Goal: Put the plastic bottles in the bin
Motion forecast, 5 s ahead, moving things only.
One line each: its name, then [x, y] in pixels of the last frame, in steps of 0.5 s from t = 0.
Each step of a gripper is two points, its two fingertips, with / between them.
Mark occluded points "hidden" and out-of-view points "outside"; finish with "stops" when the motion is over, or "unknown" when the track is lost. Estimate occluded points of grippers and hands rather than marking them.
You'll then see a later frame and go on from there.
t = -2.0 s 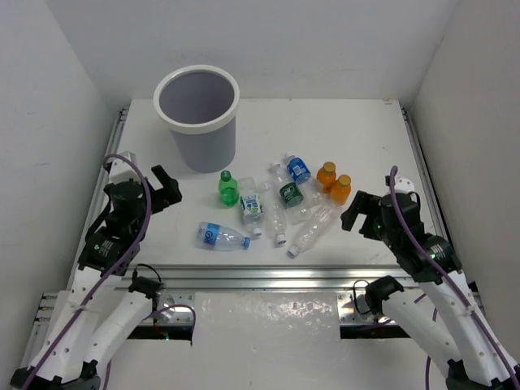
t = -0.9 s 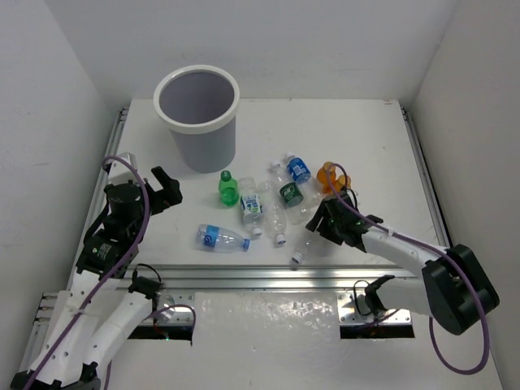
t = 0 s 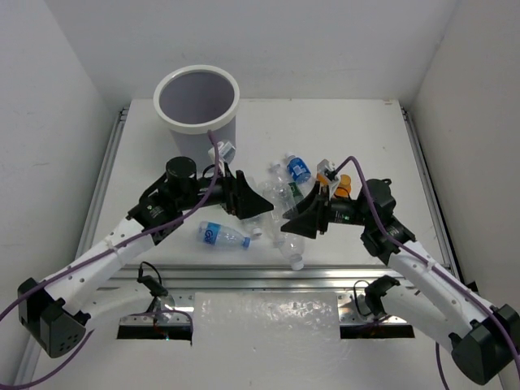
clear unlabeled bottle: [288, 226] [282, 217] [207, 119] hidden hidden hidden hidden hidden hidden hidden hidden
blue-label bottle with blue cap: [223, 236] [223, 237] [223, 237] [223, 237] [223, 237] [223, 236] [220, 211] [222, 207] [177, 101] [197, 106] hidden
robot's left gripper: [262, 199]/[274, 208] [284, 197]/[288, 202] [160, 78]/[172, 70] [166, 77]/[193, 61] [125, 134]/[155, 115] [142, 173]/[171, 161] [200, 192]/[218, 193] [216, 192]/[221, 193] [162, 90]/[173, 84] [172, 83]/[197, 69] [151, 116]/[180, 103]
robot's right gripper: [281, 226]/[282, 217] [276, 228]/[277, 207] [300, 206]/[323, 195] [284, 221]/[304, 209] [229, 242]/[243, 218] [225, 247]/[229, 239] [219, 225]/[224, 216] [221, 226]/[231, 210] [263, 214]/[286, 193] [285, 212]/[312, 200] [315, 178]/[343, 177]

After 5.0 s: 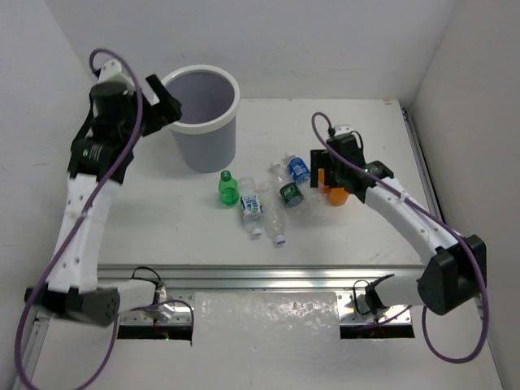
orange juice bottle: [340, 189] [341, 189] [344, 187] [315, 175] [301, 181] [254, 120] [206, 111] [190, 115] hidden hidden hidden
orange juice bottle: [326, 177] [326, 177] [326, 177] [326, 177] [326, 177] [326, 177] [326, 177] [326, 177] [326, 172] [313, 164] [297, 177]
robot's left gripper: [150, 116]/[180, 103] [163, 161]/[191, 153] [170, 160]/[198, 154] [277, 159]/[300, 182] [302, 175]/[313, 195] [244, 112]/[264, 120] [168, 67]/[194, 57] [168, 83]/[196, 71] [202, 121]/[230, 119] [294, 152]/[311, 179] [310, 158]/[324, 188]
robot's right gripper: [315, 178]/[343, 177] [334, 184]/[350, 184] [343, 185]/[354, 185] [323, 167]/[331, 165] [309, 181]/[314, 177] [326, 161]/[352, 160] [318, 165]/[344, 167] [315, 168]/[338, 169] [326, 166]/[336, 166] [322, 152]/[331, 151] [310, 168]/[315, 165]

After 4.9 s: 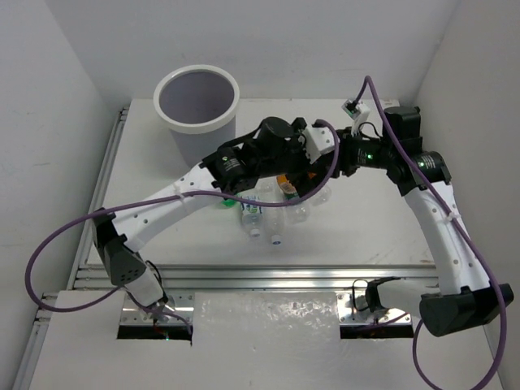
orange juice bottle: [297, 177] [294, 175] [269, 142] hidden hidden hidden hidden hidden hidden hidden hidden
blue-label bottle with white cap: [310, 177] [310, 177] [310, 177] [310, 177] [311, 176] [302, 167] [287, 157] [236, 109] [185, 61] [204, 106] [199, 125]
clear bottle with dark green label: [293, 191] [293, 191] [293, 191] [293, 191] [293, 191] [299, 190] [305, 189] [304, 190] [301, 190] stops
robot's left gripper: [311, 151]/[326, 183] [307, 165]/[316, 185] [273, 134]/[288, 149] [174, 60]/[192, 55] [179, 86]/[205, 76] [211, 108]/[236, 107] [262, 150]/[273, 158] [283, 158]/[283, 159] [183, 60]/[192, 56] [181, 98]/[208, 87] [230, 141]/[253, 143]
robot's right gripper: [309, 168]/[314, 165] [309, 167]/[315, 164] [314, 157]/[336, 152] [314, 164]/[340, 164] [309, 179]/[327, 177] [326, 183]/[334, 182] [292, 179]/[295, 175] [284, 186]/[287, 176] [306, 167]/[332, 166] [294, 192]/[317, 189] [301, 204]/[306, 202]

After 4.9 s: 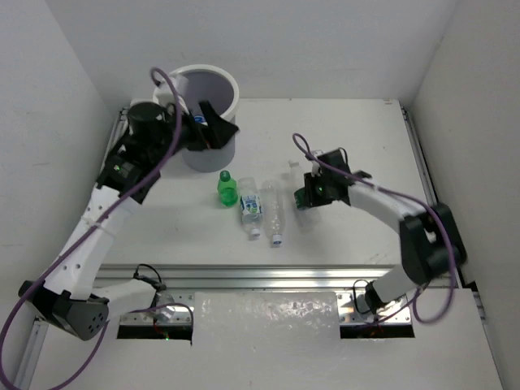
clear bottle with dark green label: [303, 196] [281, 175] [238, 140] [195, 106] [197, 106] [197, 106] [197, 106] [197, 106] [197, 105] stops
clear unlabeled bottle: [273, 213] [273, 213] [273, 213] [273, 213] [280, 212] [281, 201] [270, 167] [223, 122] [177, 101] [176, 104] [175, 106]
robot's left gripper: [214, 129]/[239, 128] [273, 172]/[286, 180] [258, 125]/[268, 125] [174, 89]/[192, 80] [160, 103]/[189, 90] [235, 167]/[256, 172] [281, 190]/[283, 194] [182, 81]/[196, 75] [164, 89]/[177, 83] [155, 103]/[182, 89] [149, 132]/[177, 122]
robot's right gripper: [304, 203]/[308, 202] [284, 194]/[287, 189] [287, 192]/[302, 179] [284, 198]/[308, 197] [274, 215]/[288, 213] [283, 205]/[291, 200] [272, 215]/[275, 202] [295, 189]/[320, 179] [285, 207]/[309, 199] [247, 211]/[271, 205] [260, 215]/[273, 211]

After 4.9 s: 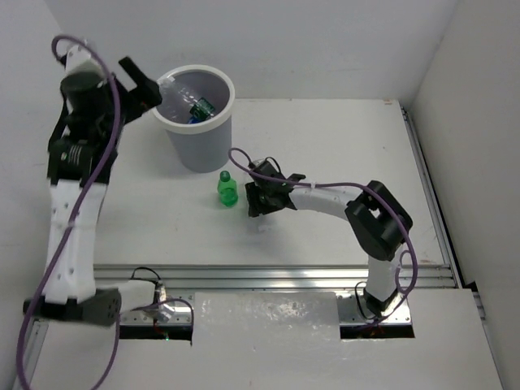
clear bottle with white, blue and green label: [257, 202] [258, 198] [260, 193] [250, 169] [212, 97] [206, 84] stops
small green bottle: [227, 189] [227, 189] [227, 189] [227, 189] [227, 189] [227, 189] [227, 189] [229, 187] [225, 151] [218, 101] [222, 100]
robot's left gripper: [127, 101]/[158, 84] [238, 191]/[255, 194] [258, 182]/[277, 185] [254, 157]/[268, 158] [176, 58]/[193, 50] [186, 69]/[213, 58] [127, 126]/[158, 114] [148, 187]/[176, 178] stops
robot's right gripper: [253, 212]/[264, 209] [261, 214]/[270, 205] [261, 215]/[268, 204] [263, 213]/[282, 194] [294, 200]/[323, 192] [264, 216]/[288, 204] [228, 194]/[249, 181] [221, 178]/[226, 175] [217, 131]/[225, 125] [217, 79]/[225, 73] [219, 86]/[226, 82]

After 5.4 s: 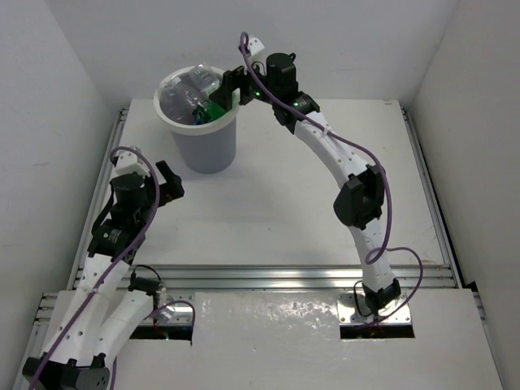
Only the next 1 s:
robot's left gripper: [151, 187]/[179, 178] [147, 186]/[175, 175] [136, 188]/[166, 175]
robot's right gripper: [210, 94]/[230, 81] [264, 77]/[295, 68] [337, 198]/[369, 193]

